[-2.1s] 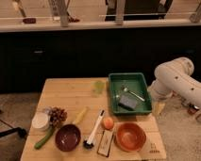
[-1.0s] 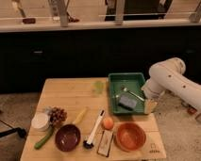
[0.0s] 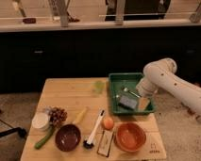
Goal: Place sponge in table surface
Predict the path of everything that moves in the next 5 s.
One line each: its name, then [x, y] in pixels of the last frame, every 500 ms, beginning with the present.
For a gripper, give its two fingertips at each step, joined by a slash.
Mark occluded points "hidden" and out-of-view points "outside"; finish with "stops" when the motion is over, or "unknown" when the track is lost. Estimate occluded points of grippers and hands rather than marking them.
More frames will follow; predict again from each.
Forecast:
robot's right gripper: [140, 111]/[137, 90] [138, 111]/[135, 91] [135, 111]/[133, 91] [131, 109]/[130, 90] [130, 107]/[129, 90] [127, 103]/[127, 92] [121, 98]/[121, 93] [125, 106]/[126, 93] [126, 109]/[129, 92] [126, 110]/[130, 94] [126, 111]/[130, 96]

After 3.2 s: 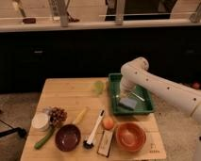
blue-grey sponge: [128, 102] [127, 102] [127, 101] [127, 101] [126, 100] [126, 100] [126, 99] [125, 99] [125, 98] [125, 98] [123, 98]
robot's right gripper: [121, 100]/[121, 93] [126, 108]/[128, 92] [127, 109]/[130, 92] [126, 110]/[130, 94] [126, 112]/[130, 97] [126, 110]/[129, 98] [127, 106]/[128, 103] [129, 101]/[129, 100] [127, 99]/[127, 98] [126, 99]/[126, 98] [121, 99]/[121, 98]

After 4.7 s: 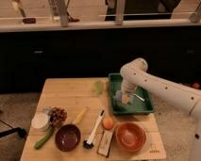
blue-grey sponge: [124, 97] [122, 98] [119, 98] [116, 98] [113, 98] [110, 98] [108, 98] [105, 99] [102, 99] [99, 99] [96, 99]
robot's right gripper: [124, 99]/[125, 98] [121, 99]/[122, 98] [118, 100]/[118, 99] [115, 101]/[115, 100] [113, 102]/[113, 101] [110, 102]/[110, 101] [109, 102]/[109, 100] [108, 102]/[108, 101] [106, 101]/[106, 100] [103, 101]/[103, 100] [97, 100]/[97, 99]

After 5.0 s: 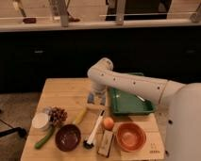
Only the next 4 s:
blue-grey sponge: [96, 99] [95, 99] [94, 98] [93, 98] [92, 98] [90, 98] [89, 97] [88, 97] [87, 97]
robot's right gripper: [97, 100]/[97, 99] [95, 100]/[95, 99] [92, 99]/[92, 98] [88, 100]/[88, 98] [86, 101]/[86, 96] [85, 100]/[85, 95] [86, 98]/[86, 96] stops

